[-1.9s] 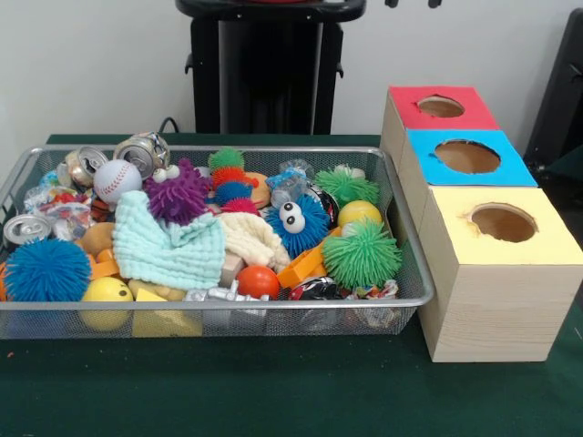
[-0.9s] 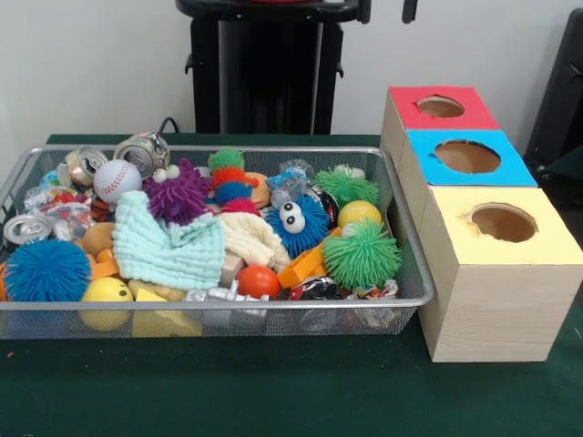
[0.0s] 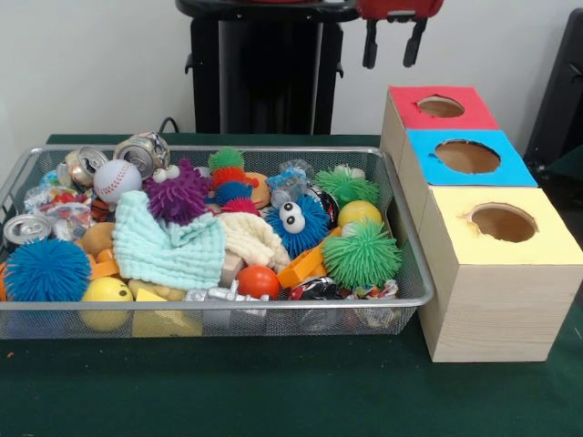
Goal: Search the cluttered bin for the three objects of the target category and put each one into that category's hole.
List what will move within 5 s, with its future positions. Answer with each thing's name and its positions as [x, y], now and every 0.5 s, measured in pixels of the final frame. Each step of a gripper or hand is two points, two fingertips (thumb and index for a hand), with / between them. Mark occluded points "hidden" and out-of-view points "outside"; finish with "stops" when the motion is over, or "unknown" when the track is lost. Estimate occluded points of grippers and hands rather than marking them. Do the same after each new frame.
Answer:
robot gripper: [368, 67]/[409, 66] [332, 76]/[373, 75] [302, 77]/[346, 78] [265, 91]/[309, 93] [245, 107]/[284, 111] [245, 120]/[284, 123] [246, 131]/[284, 132] [242, 145]/[281, 145] [237, 151]/[276, 151] [225, 152]/[265, 152] [197, 152]/[238, 152]

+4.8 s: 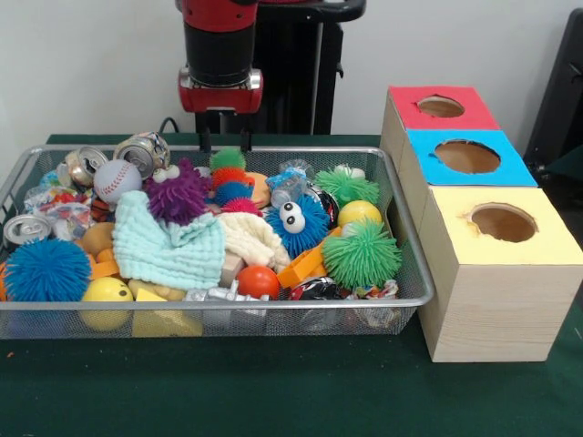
white baseball: [118, 182] [118, 182] [118, 182] [117, 183] [115, 187] [113, 191] [111, 193] stops
robot gripper: [205, 152]/[246, 152] [177, 151]/[219, 153] [154, 160]/[196, 161] [136, 170]/[178, 171] [122, 179]/[164, 180] [117, 184]/[160, 185] [118, 178]/[163, 179] [115, 167]/[159, 169] [97, 163]/[143, 166] [74, 168]/[124, 172] [53, 190]/[104, 195]

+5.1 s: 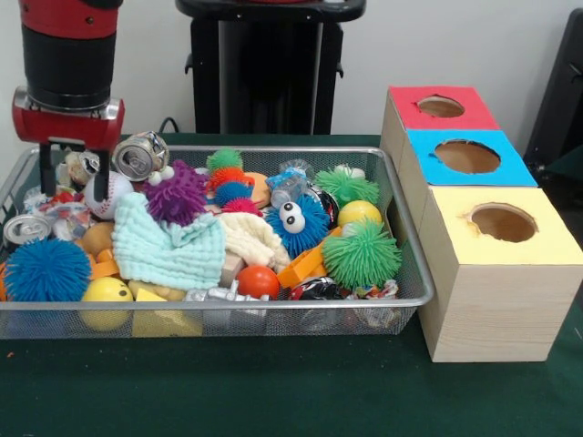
crumpled polka-dot wrapper: [60, 210] [60, 210] [60, 210] [60, 210] [60, 212] [61, 214] [62, 215] [62, 217] [66, 222] [76, 221] [110, 193]
white baseball: [108, 195] [108, 195] [108, 195] [108, 195] [106, 196] [106, 197] [106, 197] [106, 197] [106, 198] [120, 196] [166, 171]
purple spiky toy: [176, 194] [176, 194] [176, 194] [176, 194] [176, 194] [176, 194] [176, 194] [176, 194] [176, 194] [179, 194] [200, 196]
robot gripper: [48, 196]/[100, 200] [48, 206]/[98, 209] [40, 205]/[89, 210] [25, 198]/[74, 203] [17, 200]/[63, 204] [21, 207]/[65, 209] [23, 211]/[67, 211] [26, 212]/[58, 211] [36, 216]/[56, 214] [71, 208]/[87, 208] [122, 168]/[138, 168]

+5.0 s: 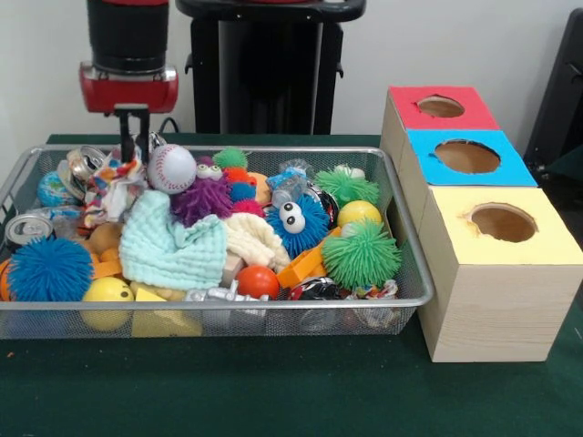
crumpled polka-dot wrapper: [114, 189] [170, 143] [190, 114] [220, 97] [262, 88] [295, 92] [319, 102] [346, 103] [386, 98] [438, 117] [471, 142]
white baseball: [171, 168] [166, 238] [169, 273] [171, 285] stops
purple spiky toy: [202, 196] [184, 193] stops
robot gripper: [128, 164]/[143, 163] [147, 118]/[163, 117] [164, 86]/[180, 83] [200, 67]/[216, 61] [244, 59]/[261, 50] [279, 63]/[297, 53] [306, 75]/[325, 64] [335, 74]/[354, 64] [376, 67]/[396, 57] [429, 83]/[450, 72] [463, 109]/[485, 100]

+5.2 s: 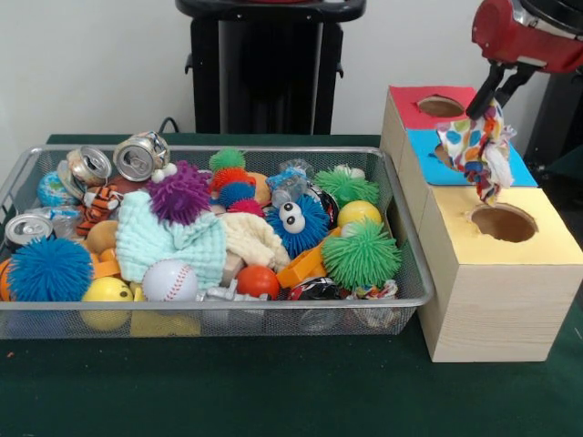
crumpled polka-dot wrapper: [479, 149] [492, 175] [500, 206] [503, 220] [506, 226] hidden hidden hidden hidden hidden hidden
robot gripper: [471, 117]/[494, 108] [485, 145]/[508, 136] [496, 180]/[518, 173] [507, 212]/[527, 208] [510, 231]/[528, 230] [499, 241]/[516, 244] [498, 246]/[515, 249] [489, 249]/[513, 252] [480, 234]/[519, 240] [463, 179]/[506, 193] [429, 125]/[476, 144]

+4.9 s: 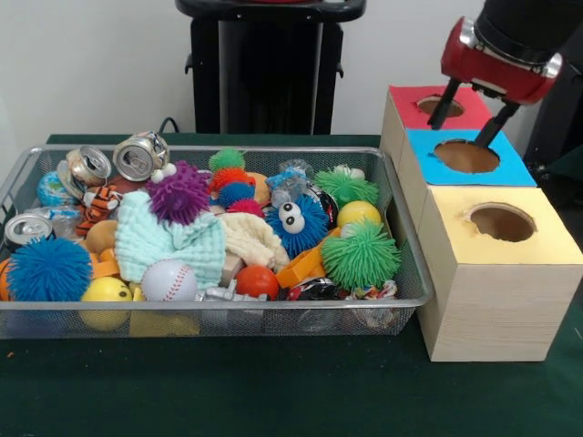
robot gripper: [434, 127]/[479, 147] [393, 112]/[441, 131] [306, 94]/[355, 114] [256, 99]/[304, 120] [261, 124]/[308, 142] [278, 152]/[326, 166] [313, 184]/[361, 193] [322, 211]/[368, 218] [331, 238]/[376, 243] [341, 263]/[388, 266] [344, 275]/[394, 278]
human hand: outside outside outside outside outside outside outside outside [51, 396]/[86, 359] [114, 373]/[41, 278] outside

